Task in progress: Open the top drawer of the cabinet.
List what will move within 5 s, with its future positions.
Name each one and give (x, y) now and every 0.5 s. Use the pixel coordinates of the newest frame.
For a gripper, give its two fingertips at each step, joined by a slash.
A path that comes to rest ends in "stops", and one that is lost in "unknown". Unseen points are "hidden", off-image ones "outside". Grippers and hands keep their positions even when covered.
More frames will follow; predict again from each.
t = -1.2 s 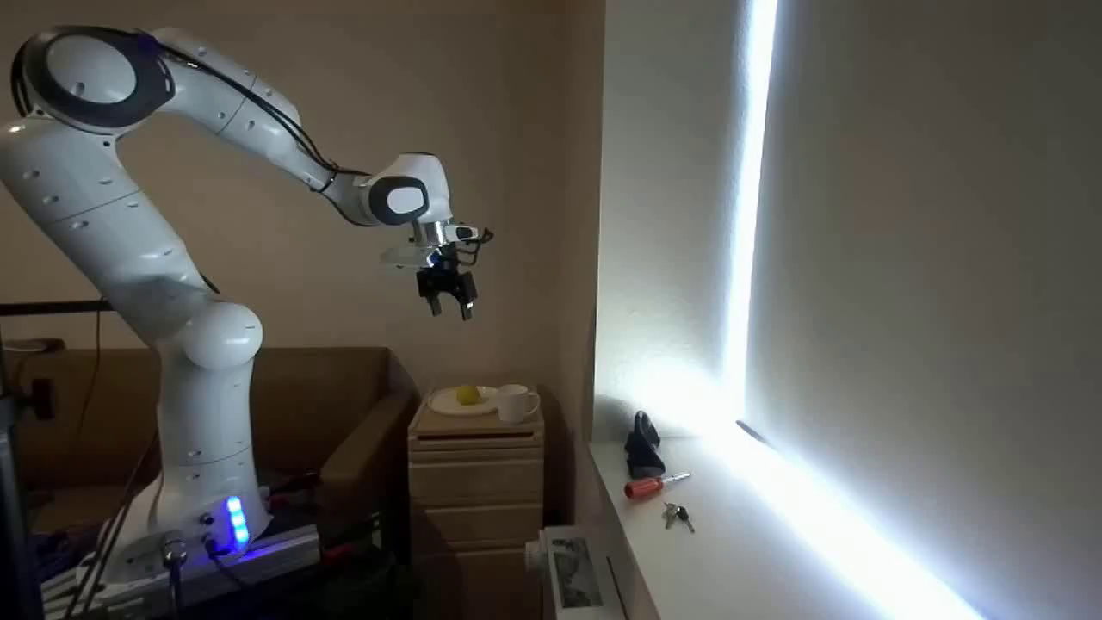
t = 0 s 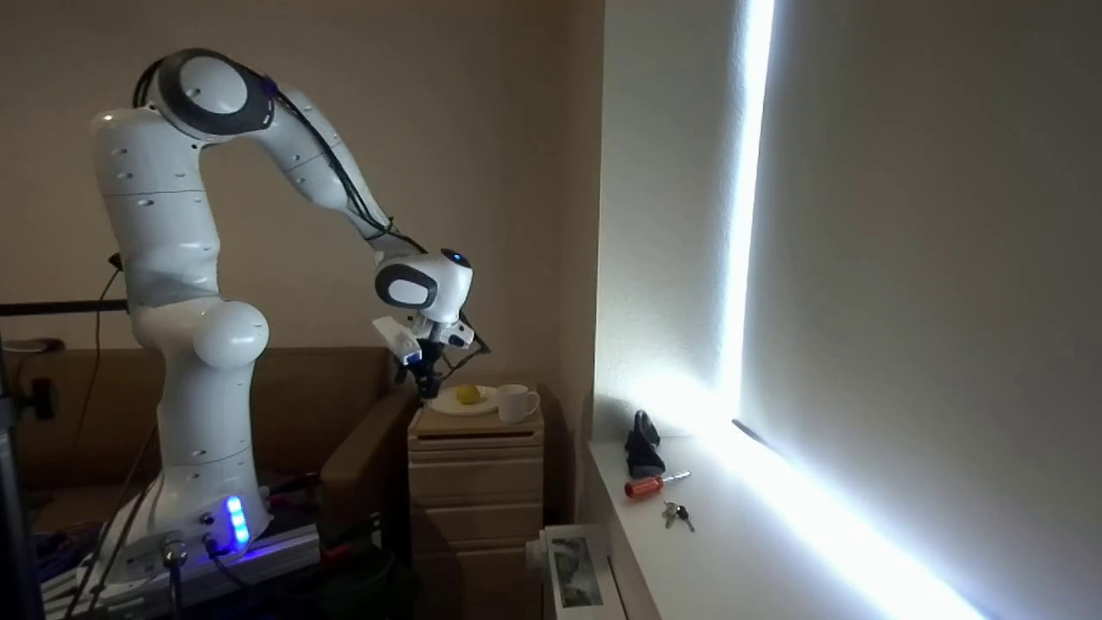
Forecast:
gripper: (419, 408)/(399, 386) (401, 439)/(395, 417) (406, 435)/(403, 414) (435, 431)/(436, 407) (439, 442)/(441, 420) (433, 469)/(436, 447) (440, 459)/(443, 437) (439, 463)/(443, 440) stops

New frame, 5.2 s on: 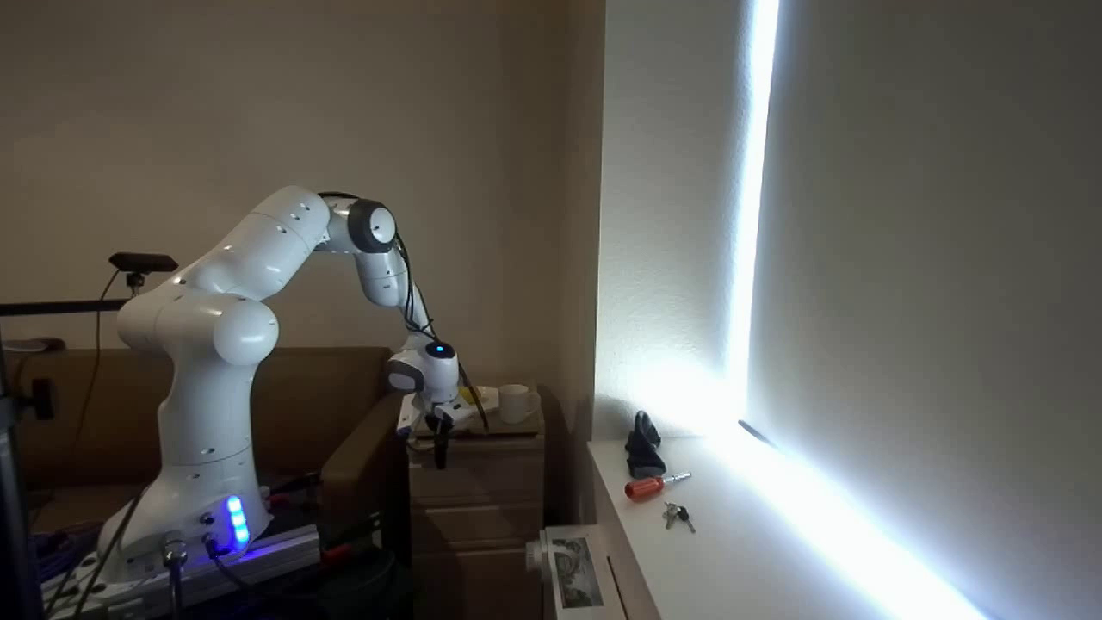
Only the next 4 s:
wooden top drawer: (475, 443) (474, 446) (474, 448) (474, 448) (474, 448) (474, 448) (474, 449) (472, 459) (470, 469)
gripper: (442, 469)/(444, 447) (462, 503)/(469, 481) (469, 508)/(483, 484) (466, 457)/(476, 431) (453, 461)/(460, 436) (452, 475)/(456, 452) (457, 478)/(462, 456) (458, 498)/(469, 474) (456, 515)/(475, 491)

